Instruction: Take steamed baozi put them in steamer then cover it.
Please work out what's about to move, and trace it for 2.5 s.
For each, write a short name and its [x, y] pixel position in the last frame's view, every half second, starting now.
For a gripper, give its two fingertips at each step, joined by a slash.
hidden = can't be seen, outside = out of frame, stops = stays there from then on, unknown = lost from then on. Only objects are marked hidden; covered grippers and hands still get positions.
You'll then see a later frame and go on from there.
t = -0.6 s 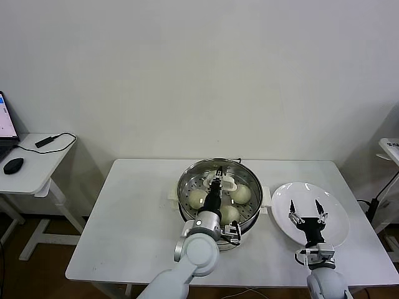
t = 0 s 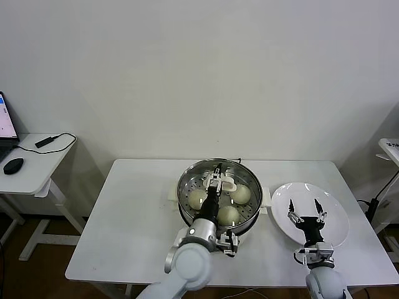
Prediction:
robot's left gripper: [220, 164]/[220, 181] [208, 164]/[213, 185] [161, 144]/[185, 160] [133, 155]/[159, 163] [123, 162]/[149, 167] [121, 167]/[146, 172]

